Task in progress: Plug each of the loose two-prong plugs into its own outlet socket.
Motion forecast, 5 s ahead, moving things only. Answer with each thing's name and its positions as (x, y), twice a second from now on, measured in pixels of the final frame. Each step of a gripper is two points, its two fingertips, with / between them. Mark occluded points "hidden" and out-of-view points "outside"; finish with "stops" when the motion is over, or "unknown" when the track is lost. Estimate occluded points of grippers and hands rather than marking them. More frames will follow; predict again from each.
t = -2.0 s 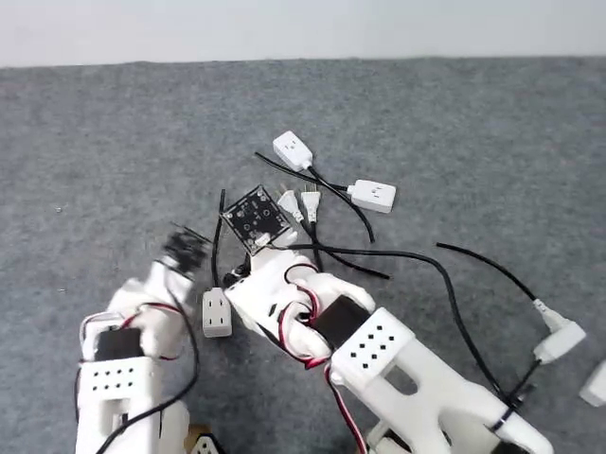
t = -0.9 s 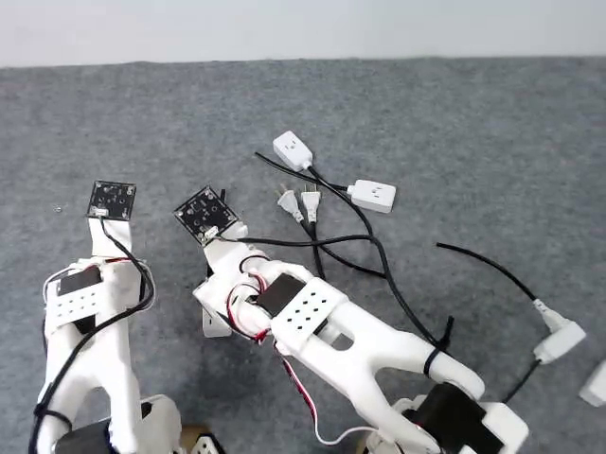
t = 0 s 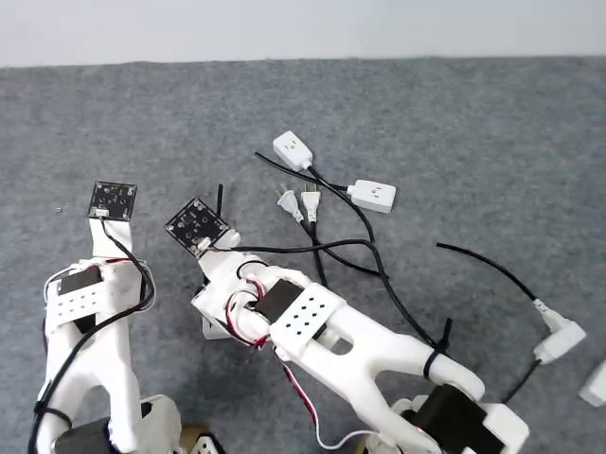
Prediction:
white outlet socket with black cord: (217, 315) (219, 316) (220, 317) (219, 313) (217, 307) (215, 303) hidden hidden hidden hidden (516, 342)
white two-prong plug with black cord: hidden hidden hidden hidden hidden (238, 279) (377, 282) (516, 284) hidden hidden (523, 323)
left gripper: (112, 289)/(135, 291) (112, 289)/(135, 291) (112, 289)/(135, 291) (109, 289)/(133, 290) (105, 289)/(128, 287) (102, 288)/(124, 284) (103, 286)/(126, 283) (104, 284)/(127, 281) (106, 283)/(129, 281) (108, 282)/(131, 280) (155, 262)/(178, 264)
right gripper: (208, 310)/(222, 300) (211, 312)/(224, 301) (212, 313)/(225, 302) (210, 308)/(224, 298) (207, 300)/(221, 291) (232, 293)/(246, 286) (367, 294)/(382, 292) (502, 294)/(519, 299) (473, 277)/(499, 282) (445, 261)/(479, 264) (409, 222)/(444, 230)

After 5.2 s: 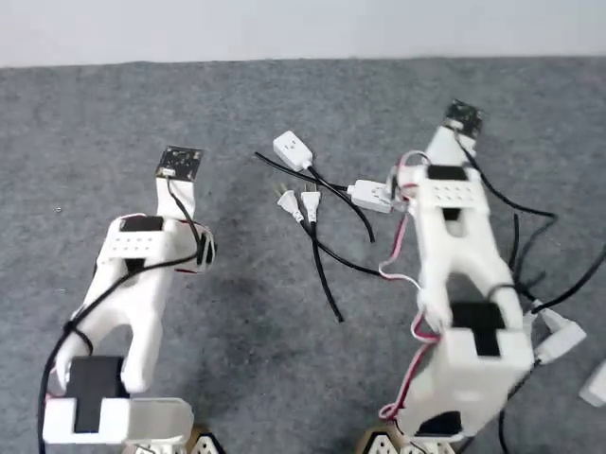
white outlet socket with black cord: (372, 196) (372, 196) (350, 233) (352, 234) (353, 235) (353, 235) (361, 225) (374, 209) (352, 245) (321, 293) (297, 331)
white outlet socket with black cord: (293, 151) (293, 151) (292, 154) (292, 154) (292, 154) (292, 154) (297, 149) (305, 140) (300, 140) (292, 143) (285, 146)
left gripper: (178, 252)/(202, 255) (174, 252)/(199, 255) (174, 252)/(199, 255) (174, 252)/(198, 255) (173, 252)/(198, 255) (174, 252)/(199, 255) (174, 252)/(199, 255) (174, 252)/(199, 255) (169, 254)/(194, 257) (162, 256)/(187, 259) (169, 265)/(197, 268)
right gripper: (394, 204)/(428, 215) (364, 195)/(399, 197) (330, 223)/(362, 216) (339, 216)/(368, 205) (345, 230)/(370, 215) (344, 240)/(366, 222) (346, 236)/(369, 218) (350, 223)/(376, 205) (331, 258)/(356, 239) (306, 305)/(330, 284) (295, 338)/(319, 317)

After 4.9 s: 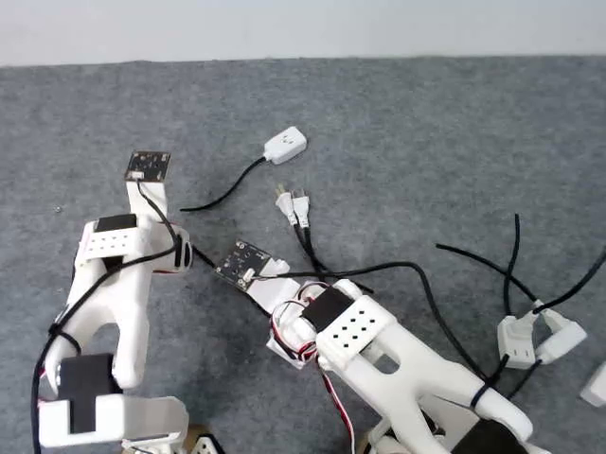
white outlet socket with black cord: (296, 331) (300, 332) (303, 332) (305, 333) (299, 340) (263, 347) (240, 354) (237, 358) (236, 359) (244, 343) (252, 326)
left gripper: (157, 258)/(182, 261) (217, 294)/(258, 295) (261, 317)/(304, 318) (287, 328)/(325, 330) (282, 328)/(316, 334) (247, 333)/(288, 343) (226, 338)/(269, 350) (224, 343)/(262, 353) (224, 344)/(257, 353) (230, 330)/(263, 339) (237, 317)/(269, 326)
right gripper: (286, 342)/(309, 321) (331, 320)/(359, 304) (349, 311)/(380, 298) (349, 311)/(380, 298) (349, 311)/(380, 298) (349, 311)/(380, 298) (349, 311)/(380, 298) (349, 311)/(380, 298) (350, 311)/(380, 298) (353, 310)/(384, 297) (356, 308)/(387, 296)

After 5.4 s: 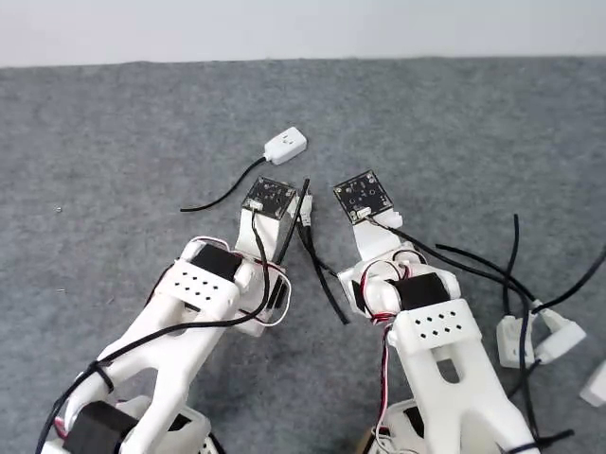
white outlet socket with black cord: (259, 313) (264, 319) (265, 321) (264, 319) (257, 316) (233, 303) (224, 296) (224, 296) (209, 288) stops
left gripper: (242, 305)/(274, 315) (244, 302)/(279, 309) (251, 317)/(286, 327) (251, 317)/(284, 326) (237, 318)/(276, 328) (216, 300)/(256, 310) (211, 293)/(247, 305) (216, 297)/(252, 311) (214, 285)/(255, 299) (207, 283)/(246, 299) (200, 281)/(237, 299)

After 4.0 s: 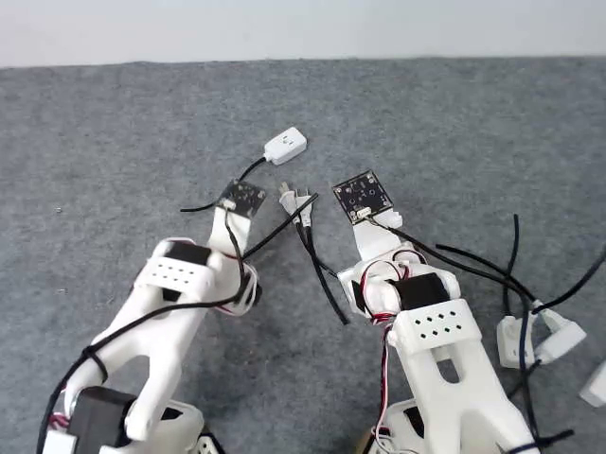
white outlet socket with black cord: (209, 288) (208, 289) (206, 290) (205, 290) (205, 290) (205, 290) (205, 290) (200, 288) (202, 285) (216, 293) (231, 308)
left gripper: (214, 285)/(255, 299) (207, 283)/(246, 299) (200, 281)/(237, 299) (195, 281)/(231, 300) (197, 285)/(233, 304) (198, 287)/(235, 306) (197, 284)/(233, 303) (191, 280)/(226, 297) (186, 278)/(218, 296) (196, 285)/(227, 304) (213, 299)/(245, 316)

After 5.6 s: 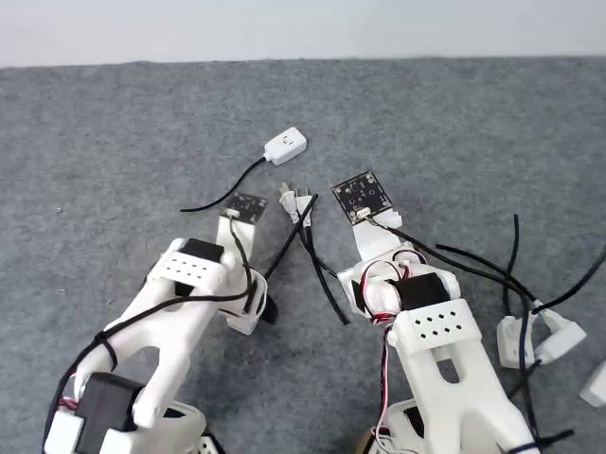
white outlet socket with black cord: (248, 310) (248, 310) (248, 308) (241, 306) (236, 306) (236, 306) (236, 306) (229, 307) (222, 309) stops
left gripper: (229, 308)/(272, 321) (230, 302)/(270, 317) (236, 302)/(277, 318) (230, 302)/(270, 316) (220, 305)/(259, 318) (209, 290)/(246, 301) (217, 286)/(251, 300) (220, 296)/(251, 312) (197, 295)/(227, 308) (187, 287)/(217, 298) (185, 279)/(216, 287)
right gripper: (359, 307)/(389, 295) (359, 307)/(389, 295) (359, 307)/(389, 295) (359, 307)/(389, 295) (359, 307)/(389, 295) (359, 307)/(389, 295) (359, 307)/(389, 295) (359, 307)/(389, 295) (359, 307)/(389, 295) (354, 310)/(385, 297) (346, 314)/(376, 301)

